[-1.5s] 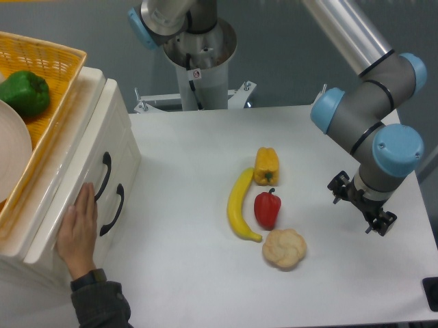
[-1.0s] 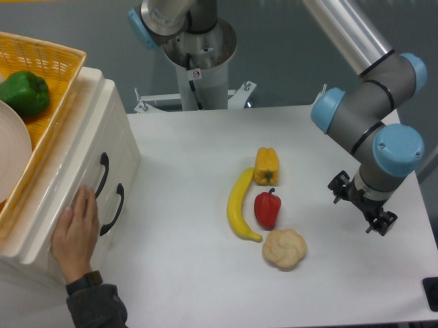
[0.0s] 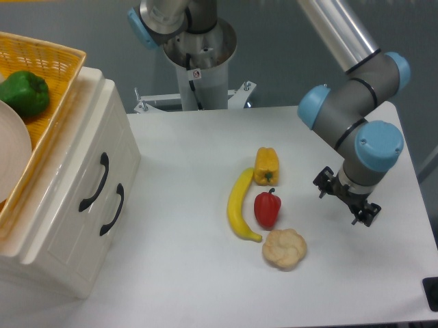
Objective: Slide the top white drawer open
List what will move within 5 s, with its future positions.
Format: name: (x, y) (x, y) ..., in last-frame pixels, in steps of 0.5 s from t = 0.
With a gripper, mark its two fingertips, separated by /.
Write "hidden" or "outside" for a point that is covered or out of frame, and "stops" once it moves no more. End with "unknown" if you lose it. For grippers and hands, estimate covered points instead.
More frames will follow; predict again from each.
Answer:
gripper: (353, 220)/(323, 196) (340, 215)/(304, 197) (282, 219)/(242, 208) (225, 211)/(185, 202) (193, 208)/(152, 199) (161, 197)/(119, 187) (142, 193)/(100, 183) (142, 192)/(100, 182) (140, 192)/(99, 182) (142, 194)/(101, 184) (145, 194)/(103, 184)

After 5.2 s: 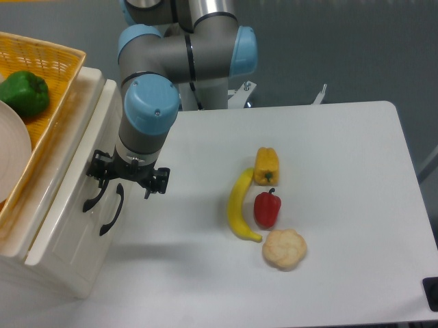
top white drawer: (73, 174) (74, 175) (75, 175) (76, 176) (82, 178) (89, 180) (95, 182) (101, 183) (107, 184) (113, 186) (117, 188)
gripper: (146, 194)/(104, 184) (146, 195)/(104, 184) (144, 194)/(103, 184) (149, 196)/(108, 186) (162, 197)/(121, 187) (174, 199)/(133, 190) (191, 200)/(149, 191) (209, 201)/(168, 193) (217, 201)/(177, 193) (227, 202)/(186, 196) (233, 204)/(193, 199)

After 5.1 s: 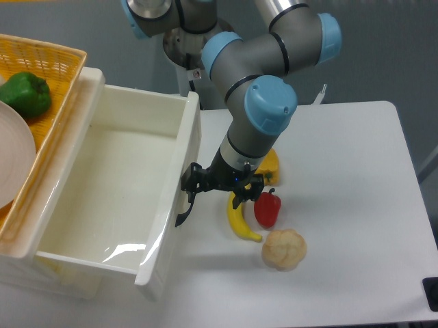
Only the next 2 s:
gripper: (233, 205)/(193, 199) (228, 206)/(188, 199) (222, 206)/(182, 199) (230, 204)/(191, 198) (275, 217)/(234, 215)

